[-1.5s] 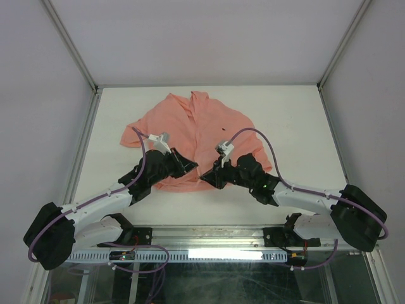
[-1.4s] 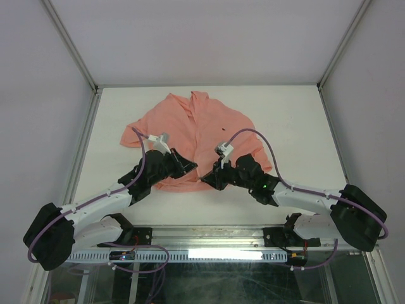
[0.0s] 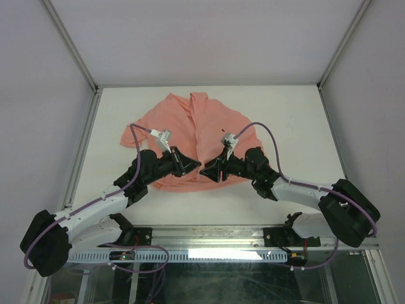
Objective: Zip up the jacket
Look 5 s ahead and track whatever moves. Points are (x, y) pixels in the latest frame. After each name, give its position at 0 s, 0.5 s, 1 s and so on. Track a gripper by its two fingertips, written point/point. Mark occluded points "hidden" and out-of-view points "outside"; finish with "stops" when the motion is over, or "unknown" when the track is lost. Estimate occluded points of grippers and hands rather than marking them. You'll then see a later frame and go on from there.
robot's left gripper: (200, 162)/(200, 162) (199, 163)/(201, 163) (192, 172)/(198, 171) (197, 172)/(201, 172) (197, 173)/(201, 175) (200, 173)/(202, 174) (200, 176)/(200, 176) (194, 175)/(197, 176) (200, 164)/(206, 165) (206, 166)/(210, 166) (210, 166)/(210, 166)
robot's right gripper: (200, 171)/(204, 166) (200, 169)/(200, 169) (200, 167)/(200, 167) (201, 167)/(201, 167) (201, 166)/(201, 166) (200, 166)/(200, 166) (204, 162)/(204, 162) (207, 164)/(207, 164) (208, 169)/(208, 169) (206, 173)/(206, 173) (205, 174)/(206, 173)

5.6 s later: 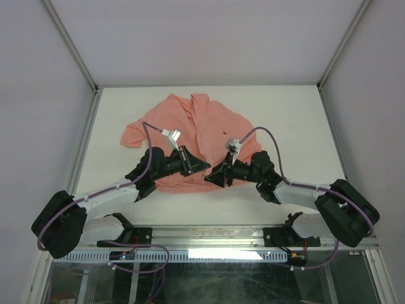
robot's left gripper: (210, 165)/(210, 165) (210, 166)/(210, 166) (210, 166)/(210, 166) (206, 166)/(208, 165) (189, 164)/(198, 162) (189, 170)/(196, 170) (188, 174)/(195, 175) (190, 174)/(191, 174) (194, 175)/(196, 175) (192, 180)/(195, 180) (192, 178)/(195, 179)
robot's right gripper: (204, 178)/(206, 173) (204, 179)/(206, 174) (204, 177)/(205, 174) (204, 177)/(204, 177) (206, 181)/(206, 181) (209, 180)/(209, 180) (211, 179)/(211, 179) stops

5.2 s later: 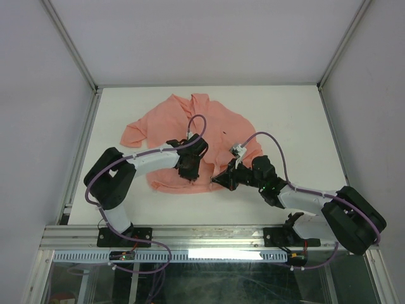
salmon pink jacket: (196, 145) (196, 145) (197, 145) (197, 147) (198, 153) stops
robot's left gripper: (192, 179)/(195, 180) (193, 176)/(194, 176) (197, 166)/(198, 166) (199, 164)/(199, 164) (201, 163)/(201, 164) (202, 165)/(202, 165) (203, 166)/(203, 166) (203, 167)/(203, 167) (203, 167)/(203, 167) (203, 167)/(203, 167) (203, 170)/(203, 170)
robot's right gripper: (212, 179)/(212, 179) (212, 179)/(212, 179) (210, 172)/(210, 172) (207, 173)/(207, 173) stops

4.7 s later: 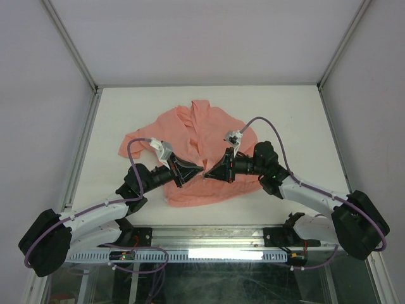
robot's left gripper: (203, 167)/(203, 167) (203, 171)/(203, 171) (204, 169)/(204, 170) (201, 172)/(203, 174) (200, 172)/(202, 173) (201, 173)/(201, 173) (201, 175)/(201, 175) (201, 177)/(202, 177) stops
robot's right gripper: (205, 174)/(205, 174) (205, 174)/(205, 174) (205, 172)/(205, 172) (205, 171)/(205, 171) (204, 172)/(204, 172) (204, 171)/(204, 171) (202, 167)/(202, 167) (208, 170)/(213, 164) (207, 189)/(213, 182) (201, 185)/(203, 183) (202, 183)/(202, 183)

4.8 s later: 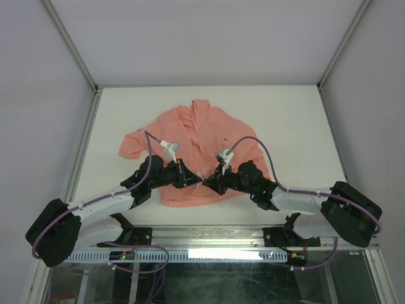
robot's left gripper: (202, 179)/(202, 179) (202, 185)/(202, 185) (199, 194)/(200, 194) (193, 189)/(200, 189) (191, 161)/(202, 160) (202, 156)/(208, 156) (203, 165)/(203, 165) (181, 126)/(181, 126) (169, 129)/(169, 129) (166, 151)/(167, 151) (172, 145)/(172, 145)
robot's right gripper: (202, 182)/(202, 182) (199, 173)/(199, 173) (208, 142)/(208, 142) (204, 146)/(204, 146) (202, 146)/(202, 146) (200, 148)/(200, 148) (213, 130)/(213, 130) (239, 100)/(239, 100) (252, 111)/(252, 111) (249, 129)/(249, 129) (264, 122)/(264, 122)

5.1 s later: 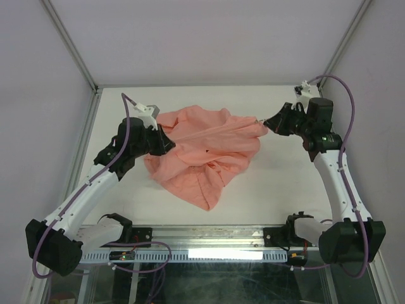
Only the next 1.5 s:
robot's left gripper: (173, 144)/(173, 144) (152, 136)/(170, 136) (115, 140)/(137, 137) (104, 145)/(126, 140)
robot's right gripper: (266, 122)/(266, 122) (287, 126)/(293, 128) (291, 142)/(314, 146) (294, 144)/(318, 149)

